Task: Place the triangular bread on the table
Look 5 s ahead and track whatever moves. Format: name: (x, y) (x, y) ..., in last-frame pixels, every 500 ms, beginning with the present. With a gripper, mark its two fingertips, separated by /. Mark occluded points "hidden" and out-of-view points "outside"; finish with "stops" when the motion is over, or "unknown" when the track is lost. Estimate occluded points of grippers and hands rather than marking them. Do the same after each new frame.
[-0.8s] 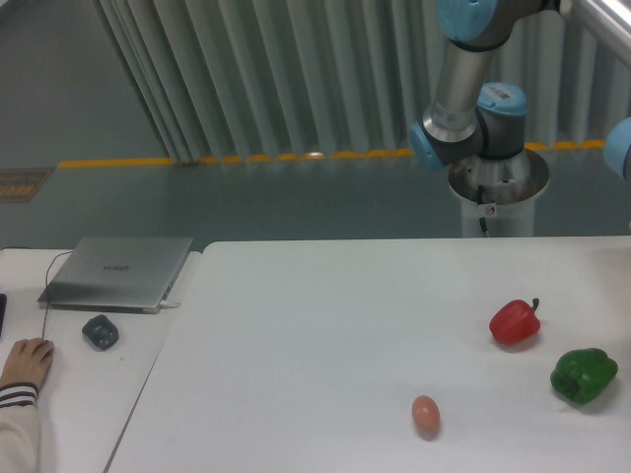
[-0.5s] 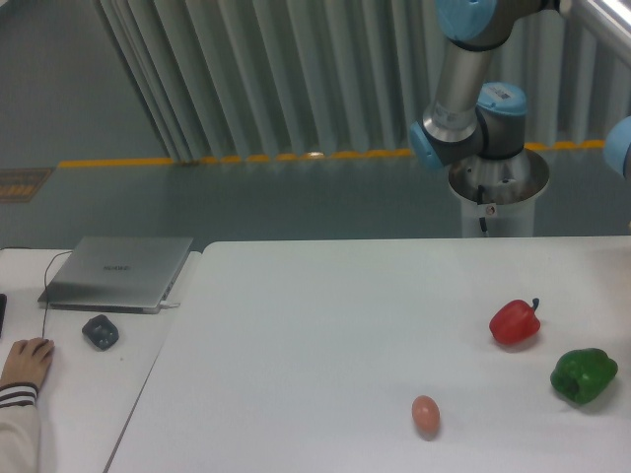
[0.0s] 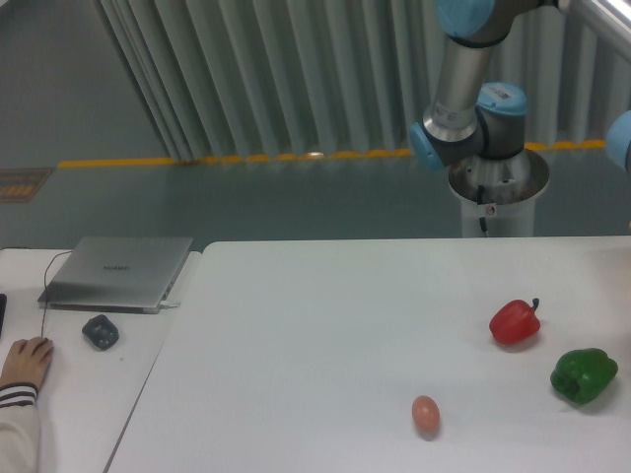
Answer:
gripper: outside outside outside outside outside outside outside outside outside outside (629, 296)/(629, 296)

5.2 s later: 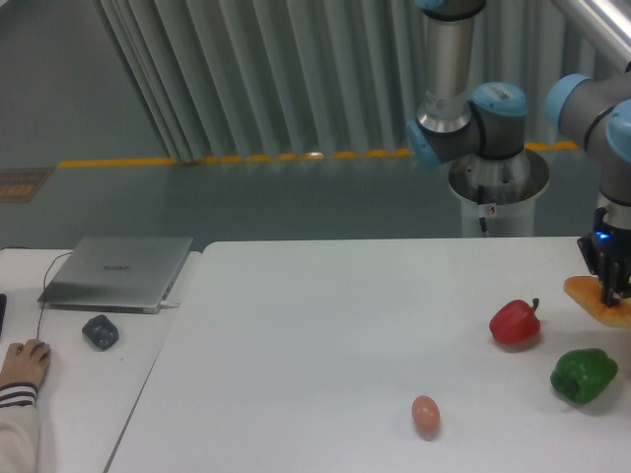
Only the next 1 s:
triangular bread: (604, 301) (591, 337) (591, 337)
green bell pepper: (584, 375) (579, 387) (579, 387)
gripper: (603, 302)/(603, 302) outside/(596, 278) outside

